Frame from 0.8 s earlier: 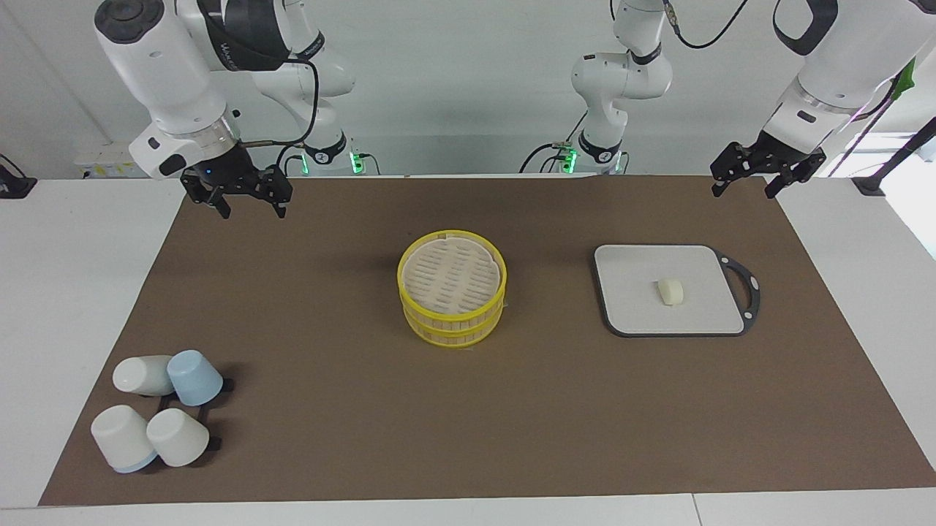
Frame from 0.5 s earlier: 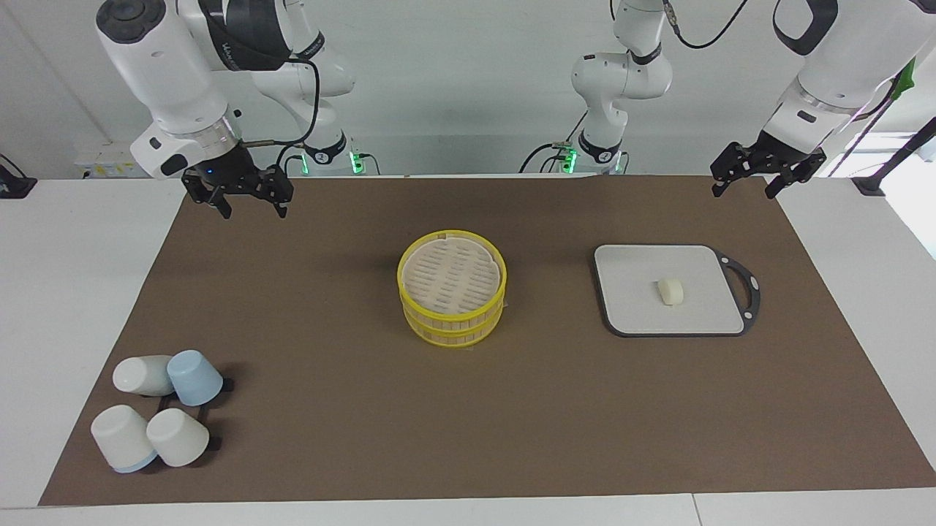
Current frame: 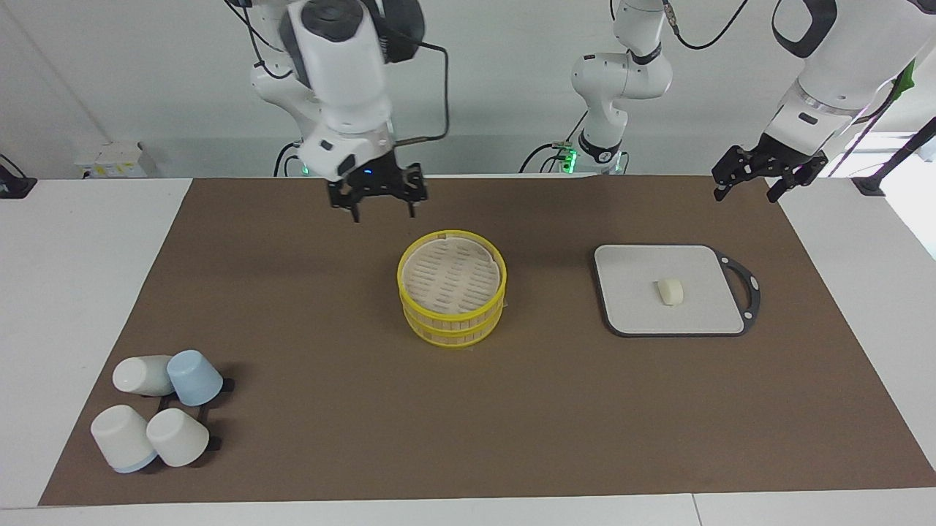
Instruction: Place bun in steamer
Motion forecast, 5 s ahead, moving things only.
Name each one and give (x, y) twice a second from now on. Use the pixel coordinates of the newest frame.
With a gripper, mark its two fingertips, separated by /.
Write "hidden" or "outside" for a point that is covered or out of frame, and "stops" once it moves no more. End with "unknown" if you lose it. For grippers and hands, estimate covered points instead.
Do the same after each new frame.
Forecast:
yellow-rimmed bamboo steamer lid: (452, 278) (452, 278) (452, 278) (452, 278) (360, 282) (283, 286) (260, 291) (260, 291) (285, 292) (385, 293) (441, 286)
small white bun: (670, 291) (670, 291) (670, 291) (670, 291) (659, 290) (608, 287) (476, 285) (469, 300) (467, 301) (467, 301) hidden
robot's left gripper: (721, 197)/(770, 198) (678, 252)/(719, 252) (656, 282)/(693, 281) (653, 293)/(686, 292) (663, 296)/(677, 296) (590, 290)/(604, 286) (456, 290)/(471, 287) (457, 306)/(473, 302) (449, 301)/(485, 291) (620, 240)/(661, 229) (716, 198)/(761, 194)
robot's right gripper: (353, 219)/(403, 215) (482, 273)/(526, 270) (481, 281)/(522, 277) (491, 279)/(507, 278) (465, 271)/(469, 270) (336, 275)/(340, 275) (326, 279)/(330, 279) (326, 280)/(331, 279) (335, 285)/(339, 284) (453, 277)/(457, 277) (488, 287)/(492, 286)

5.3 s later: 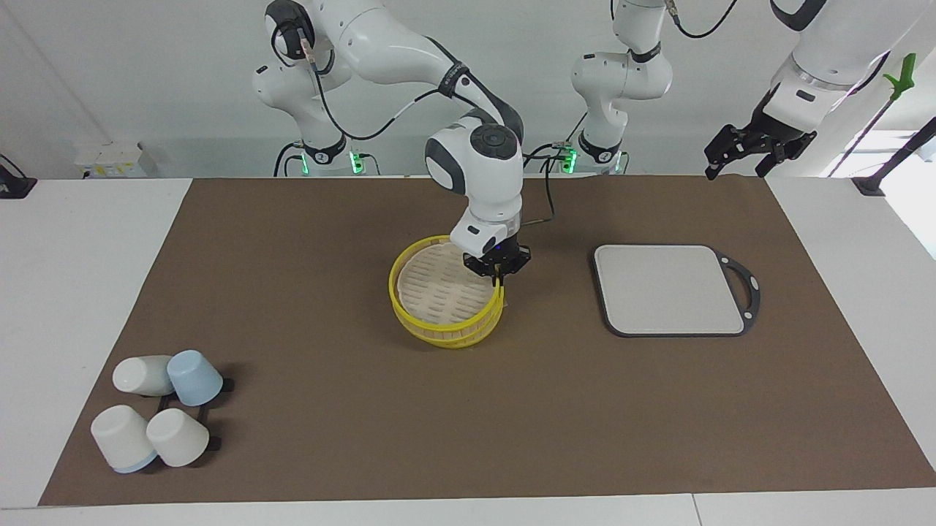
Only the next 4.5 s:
robot's right gripper: (495, 285)/(499, 285) (503, 281)/(507, 281) (502, 280)/(506, 280) (500, 278)/(507, 278) (465, 280)/(507, 279) (316, 247)/(367, 246) (267, 230)/(319, 226) (252, 220)/(304, 217) (237, 220)/(289, 219) (236, 220)/(288, 219)

